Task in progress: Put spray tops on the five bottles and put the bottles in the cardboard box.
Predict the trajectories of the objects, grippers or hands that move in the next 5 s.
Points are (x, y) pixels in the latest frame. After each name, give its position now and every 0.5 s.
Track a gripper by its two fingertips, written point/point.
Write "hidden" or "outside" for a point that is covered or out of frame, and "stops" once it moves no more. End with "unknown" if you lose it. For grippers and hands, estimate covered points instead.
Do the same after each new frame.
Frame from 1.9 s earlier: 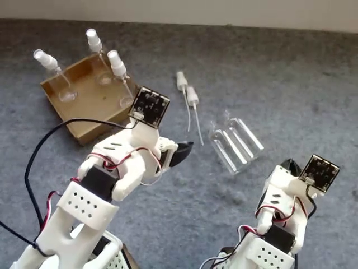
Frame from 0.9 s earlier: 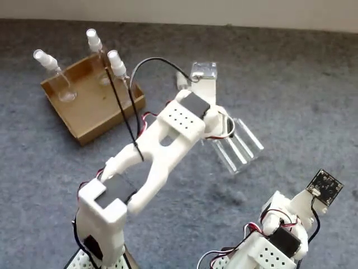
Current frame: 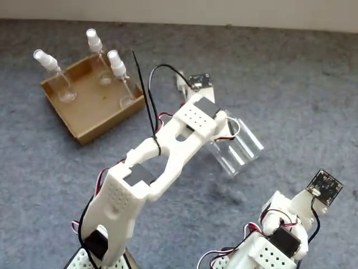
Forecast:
clear plastic bottle: (226, 151) (215, 159) (208, 164) (186, 150) (164, 137) (146, 134) (133, 158) (138, 163) (139, 167) (141, 170) (143, 171)
white spray top with tube: (184, 96) (183, 96) (183, 96) (181, 96) (179, 97) stops
left gripper: (207, 146)/(230, 142) (201, 154)/(223, 149) (196, 155)/(216, 151) (176, 140)/(198, 139) (155, 125)/(180, 126) (137, 118)/(165, 122) (130, 142)/(155, 153) (136, 152)/(157, 162) (135, 156)/(156, 168) (135, 160)/(154, 173) (136, 163)/(153, 178)

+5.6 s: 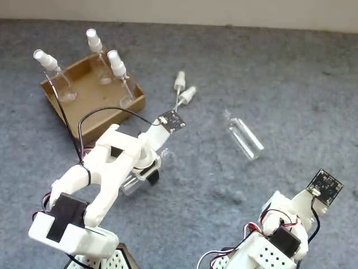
clear plastic bottle: (145, 173) (145, 173) (138, 161) (134, 147) (126, 162) (125, 168) (120, 161) (110, 152) stops
left gripper: (136, 167)/(153, 184) (137, 167)/(153, 184) (131, 154)/(150, 172) (125, 140)/(145, 160) (120, 150)/(143, 170) (121, 151)/(147, 171) (113, 149)/(141, 160) (102, 144)/(132, 148) stops
right gripper: (277, 196)/(280, 194) (277, 196)/(280, 194) (277, 196)/(280, 194) (277, 196)/(280, 194) (256, 194)/(259, 193) (242, 175)/(246, 174) (241, 155)/(245, 154) (231, 141)/(236, 140) (209, 125)/(216, 124) (194, 113)/(204, 112) (186, 105)/(199, 106)

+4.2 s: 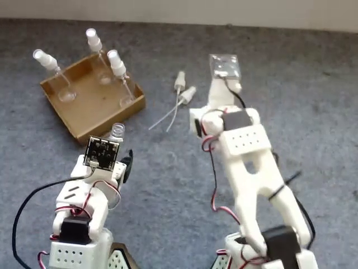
clear plastic bottle: (110, 154) (110, 154) (111, 154) (111, 154) (111, 154) (111, 154) (111, 154) (111, 153) (111, 153) (111, 153) (118, 155)
white spray top with tube: (177, 105) (177, 105) (177, 105) (183, 109) (193, 114) (204, 120) (204, 120) (204, 120) hidden (210, 118) (212, 108)
left gripper: (102, 146)/(131, 150) (102, 146)/(131, 150) (102, 146)/(131, 150) (102, 146)/(131, 150) (102, 146)/(131, 150) (102, 146)/(131, 150) (103, 146)/(132, 150) (103, 145)/(132, 149) (103, 145)/(132, 149) (103, 145)/(132, 149) (110, 145)/(139, 151)
right gripper: (200, 118)/(208, 117) (191, 110)/(202, 110) (182, 102)/(196, 103) (183, 103)/(198, 104) (189, 110)/(203, 110) (196, 118)/(209, 117) (202, 123)/(212, 120) (201, 109)/(216, 105) (196, 102)/(212, 100) (200, 102)/(212, 101) (206, 90)/(216, 90)

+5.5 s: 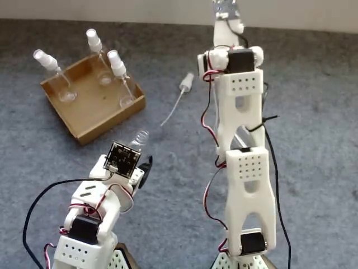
clear plastic bottle: (129, 157) (155, 169) (167, 177) (173, 182) (180, 187) (180, 185) (179, 182) (179, 180) (180, 178) (180, 175) (181, 172)
white spray top with tube: (216, 92) (224, 78) (230, 102) (222, 109) (213, 115) (207, 119) (201, 123) (200, 119) (202, 109) (199, 115) (196, 125)
left gripper: (123, 146)/(151, 156) (150, 156)/(175, 172) (162, 162)/(186, 180) (169, 167)/(193, 187) (176, 173)/(200, 194) (176, 171)/(201, 192) (175, 168)/(200, 187) (174, 166)/(200, 185) (173, 165)/(200, 184) (175, 161)/(201, 181) (177, 157)/(203, 177)
right gripper: (210, 72)/(222, 71) (214, 55)/(232, 53) (215, 78)/(240, 76) (208, 87)/(230, 84) (201, 96)/(221, 92) (195, 103)/(214, 98) (190, 109)/(209, 103) (188, 105)/(208, 98) (190, 94)/(211, 86) (187, 101)/(207, 94) (185, 114)/(203, 108)

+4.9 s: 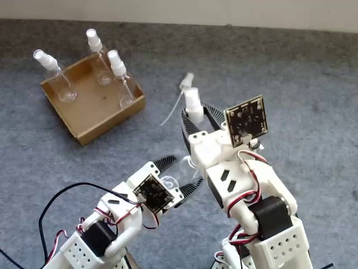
clear plastic bottle: (180, 173) (182, 168) (170, 158) (159, 149) (132, 132) (119, 125) (133, 125) (142, 126) (152, 131) (156, 136) (144, 132)
white spray top with tube: (195, 122) (199, 138) (188, 138) (178, 130) (139, 107) (112, 98) (128, 100) (137, 101) (146, 109) (141, 124) (127, 127)
left gripper: (177, 157)/(203, 178) (177, 155)/(203, 177) (164, 146)/(190, 166) (152, 139)/(181, 152) (118, 122)/(153, 125) (103, 120)/(139, 114) (116, 120)/(155, 117) (125, 118)/(166, 118) (136, 124)/(178, 126) (139, 132)/(183, 132) (126, 130)/(171, 127)
right gripper: (183, 110)/(202, 104) (189, 131)/(207, 126) (183, 152)/(200, 142) (182, 158)/(198, 146) (181, 161)/(193, 152) (173, 162)/(177, 161) (159, 170)/(162, 167) (146, 181)/(152, 175) (147, 179)/(157, 168) (156, 169)/(165, 160) (160, 161)/(167, 155)

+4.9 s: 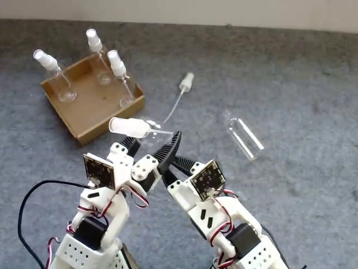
clear plastic bottle: (153, 134) (107, 123) (70, 110) (73, 91) (82, 83) (87, 79) (88, 79) (87, 81) (86, 80) (84, 79) (90, 78)
white spray top with tube: (136, 128) (90, 121) (54, 110) (60, 78) (70, 66) (77, 63) (80, 64) (80, 69) (76, 68) (70, 66) (82, 63)
left gripper: (136, 133)/(181, 131) (88, 119)/(130, 112) (50, 104)/(91, 95) (57, 87)/(93, 82) (66, 80)/(99, 76) (74, 77)/(103, 74) (76, 77)/(107, 76) (75, 78)/(110, 78) (72, 79)/(107, 78) (68, 79)/(105, 78) (75, 80)/(110, 80)
right gripper: (160, 162)/(167, 155) (161, 158)/(166, 153) (162, 154)/(166, 152) stops

